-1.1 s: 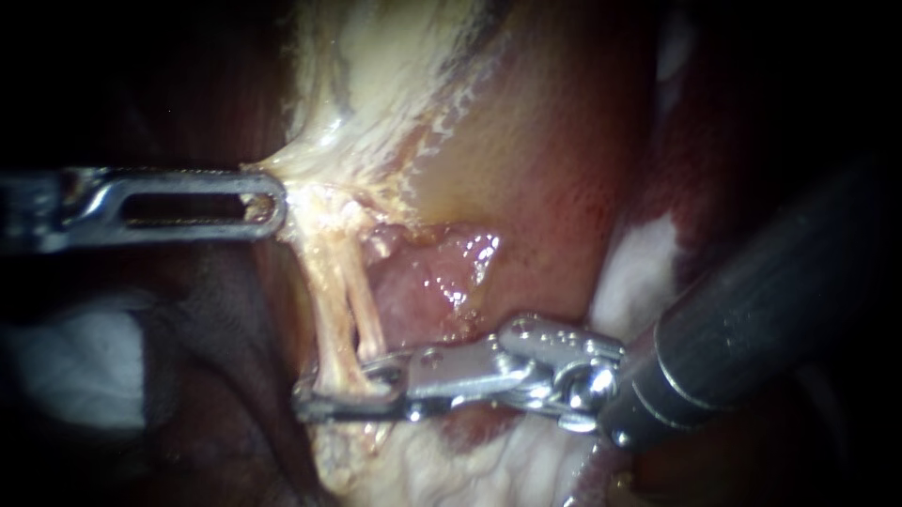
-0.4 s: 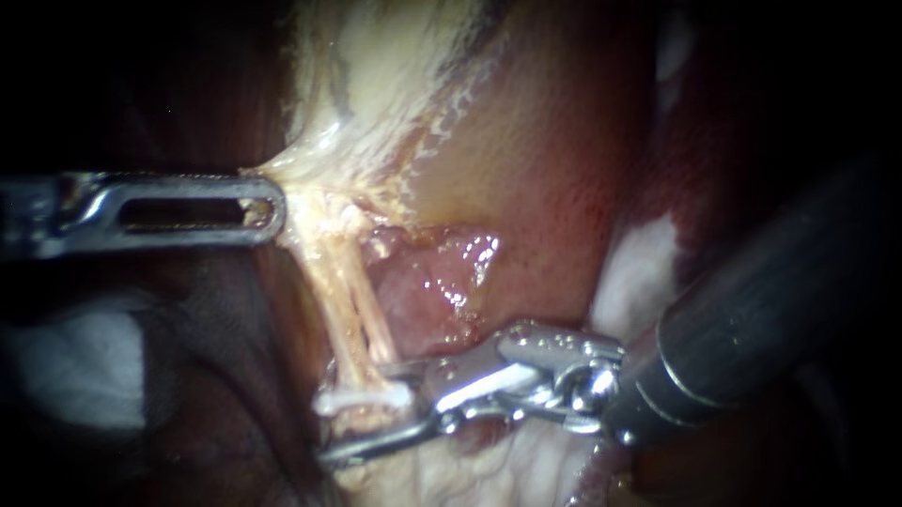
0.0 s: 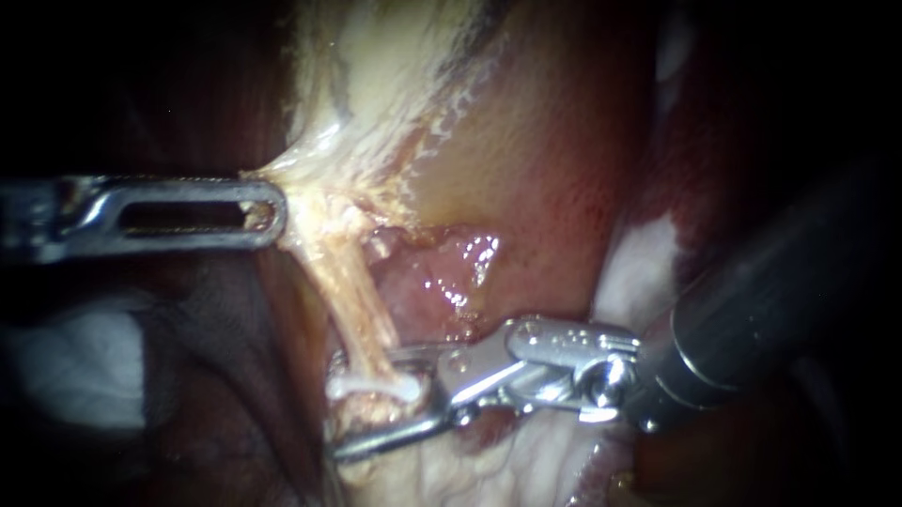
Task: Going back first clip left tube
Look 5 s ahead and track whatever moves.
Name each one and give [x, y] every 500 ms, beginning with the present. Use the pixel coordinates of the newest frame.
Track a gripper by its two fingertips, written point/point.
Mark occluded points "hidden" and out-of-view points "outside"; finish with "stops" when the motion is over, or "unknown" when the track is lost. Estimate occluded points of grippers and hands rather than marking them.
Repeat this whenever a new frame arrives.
white surgical clip: [375, 386] [382, 390] [378, 406] [369, 399] [393, 390] [378, 402] [363, 405] [366, 389] [364, 384] [358, 393] [366, 396]
left gripper: [286, 213]/[276, 203] [289, 218]/[279, 208] [287, 217]/[278, 207] [291, 220]/[280, 211] [292, 221]/[280, 211] [291, 221]/[280, 211] [290, 221]/[279, 212] [290, 222]/[279, 212] [289, 223]/[279, 213] [287, 222]/[278, 212] [301, 227]/[291, 217]
right gripper: [345, 355]/[333, 453] [378, 348]/[352, 446] [383, 351]/[378, 445] [349, 368]/[343, 467] [385, 341]/[383, 440] [361, 364]/[355, 465] [341, 376]/[330, 478] [354, 351]/[340, 450] [379, 335]/[377, 433] [444, 313]/[461, 418] [518, 275]/[533, 391]

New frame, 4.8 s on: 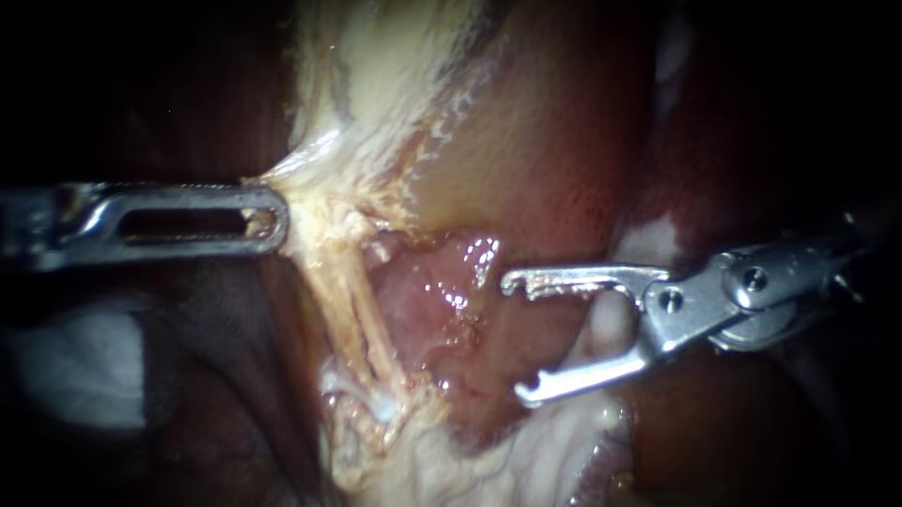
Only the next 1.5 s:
white surgical clip: [358, 394] [377, 400] [397, 403] [410, 403]
pale gallbladder with duct and artery: [372, 156] [387, 158] [409, 160] [428, 161]
left gripper: [287, 221]/[278, 211] [321, 236]/[311, 226] [367, 242]/[358, 234] [406, 238]/[397, 231]
right gripper: [503, 282]/[519, 397] [539, 266]/[556, 382] [564, 252]/[582, 370] [569, 246]/[588, 366]

